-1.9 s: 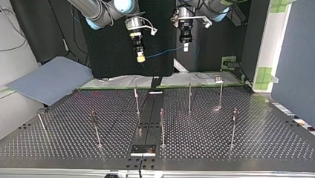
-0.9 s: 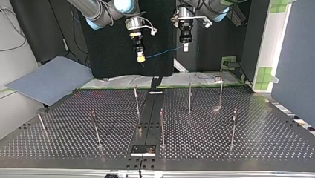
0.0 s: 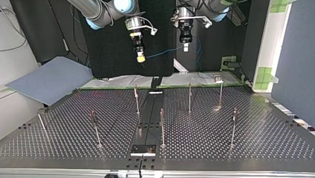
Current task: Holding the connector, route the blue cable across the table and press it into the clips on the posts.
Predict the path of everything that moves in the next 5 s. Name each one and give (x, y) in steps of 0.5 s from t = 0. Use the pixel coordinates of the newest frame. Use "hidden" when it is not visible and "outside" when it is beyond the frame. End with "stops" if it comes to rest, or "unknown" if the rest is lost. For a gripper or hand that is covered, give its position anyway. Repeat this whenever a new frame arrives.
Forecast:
blue cable with connector: (183, 47) (183, 47) (184, 47) (184, 47) (184, 47) (184, 47) (187, 45) (191, 44) (193, 47) (195, 52) (199, 57)
robot's left gripper: (186, 51) (186, 51) (186, 51) (186, 51) (186, 51) (186, 51) (186, 51) (193, 47) (192, 47) (199, 53) (210, 63)
robot's right gripper: (142, 59) (142, 59) (142, 59) (142, 59) (142, 59) (147, 54) (150, 51) (150, 51) (150, 51) (154, 62) (159, 72)

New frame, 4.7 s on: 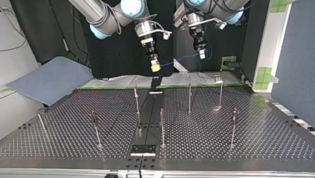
blue cable with connector: (196, 54) (201, 59) (206, 63) (211, 71) (217, 80) (222, 89) (229, 96) (233, 103) (233, 109) (231, 113) (230, 115)
robot's left gripper: (203, 58) (214, 65) (222, 69) (222, 76) (235, 86) (241, 97) (250, 104) (257, 113) (255, 120) (253, 126) (256, 132)
robot's right gripper: (157, 67) (160, 73) (166, 74) (173, 82) (179, 90) (187, 94) (191, 99) (191, 102) (191, 105) (188, 108) (180, 112)

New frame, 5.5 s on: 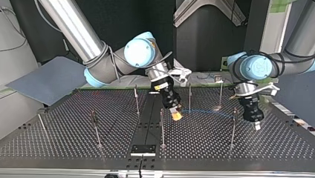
blue cable with connector: (230, 116) (230, 117) (225, 111) (224, 110) (222, 110) (221, 111) (221, 111) (221, 112) (221, 111) (222, 105) (222, 99)
robot's left gripper: (258, 129) (259, 122) (247, 103) (248, 98) (235, 97) (225, 105) (221, 116) (217, 122) (219, 121) (217, 113) (215, 99)
robot's right gripper: (178, 113) (179, 112) (179, 111) (178, 111) (175, 112) (175, 112) (175, 112) (175, 112) (175, 112) (175, 108) (171, 99)

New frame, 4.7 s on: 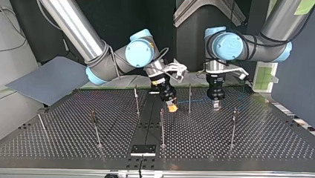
robot's left gripper: (216, 107) (212, 92) (208, 90) (207, 89) (204, 89) (204, 93) (205, 100) (206, 107) (206, 105) (206, 97) (203, 87)
robot's right gripper: (174, 105) (169, 95) (167, 86) (165, 83) (163, 85) (158, 88) (154, 90) (150, 94) (150, 95) (150, 93) (150, 88)

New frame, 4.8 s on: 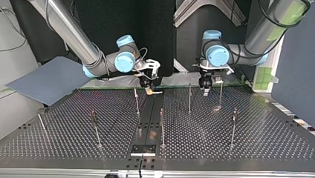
robot's left gripper: (205, 93) (200, 80) (195, 82) (194, 82) (185, 81) (177, 83) (174, 89) (174, 94) stops
robot's right gripper: (151, 89) (149, 88) (150, 87) (149, 88) (149, 88) (147, 89) (147, 89) (148, 89) (148, 89) (148, 91) (144, 99)

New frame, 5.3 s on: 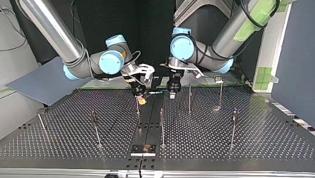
blue cable with connector: (217, 101) (213, 101) (208, 100) (205, 99) (203, 100) (201, 101) (199, 103) (197, 103) (196, 102) stops
robot's left gripper: (172, 98) (172, 99) (176, 102) (178, 108) (178, 114) (181, 124) (182, 133) (182, 131) (178, 123) (173, 110) (170, 100)
robot's right gripper: (144, 98) (139, 102) (135, 105) (132, 108) (130, 112) (129, 115) (125, 118) (121, 119) (119, 120) (115, 121) (114, 122)

